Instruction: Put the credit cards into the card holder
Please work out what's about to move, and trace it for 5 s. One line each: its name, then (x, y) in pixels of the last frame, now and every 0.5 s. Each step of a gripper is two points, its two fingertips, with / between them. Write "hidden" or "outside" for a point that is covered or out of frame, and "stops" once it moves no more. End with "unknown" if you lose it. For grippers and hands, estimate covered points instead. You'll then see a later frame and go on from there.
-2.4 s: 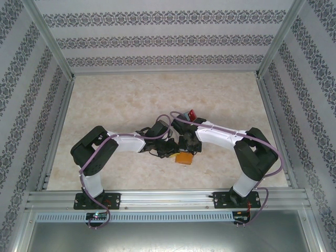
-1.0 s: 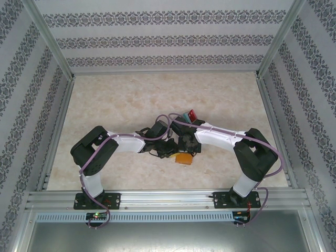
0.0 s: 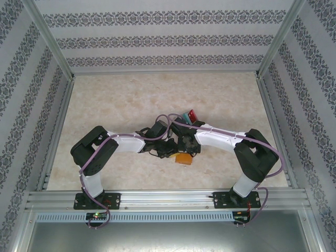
robot's left gripper: (178, 154)/(180, 153) (178, 154)/(180, 153) (178, 154)/(179, 154) (177, 154)/(179, 153) (177, 154)/(179, 153) (177, 154)/(179, 153) (177, 154)/(180, 153) (177, 154)/(179, 153) (177, 155)/(179, 154) (176, 155)/(179, 154) (161, 154)/(163, 153)
robot's right gripper: (187, 151)/(187, 151) (187, 152)/(187, 152) (187, 152)/(187, 152) (185, 150)/(191, 151) (194, 150)/(194, 150) (191, 151)/(191, 151) (189, 151)/(189, 151) (189, 151)/(189, 151) (188, 152)/(188, 152) (188, 153)/(188, 153) (185, 153)/(185, 153)

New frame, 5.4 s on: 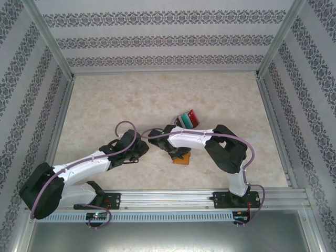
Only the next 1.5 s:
robot's left gripper: (144, 149)/(147, 147) (120, 126)/(134, 119) (90, 121)/(108, 117) (95, 121)/(113, 119)
robot's right gripper: (185, 152)/(185, 152) (210, 123)/(226, 125) (221, 120)/(238, 120) (221, 114)/(239, 115)

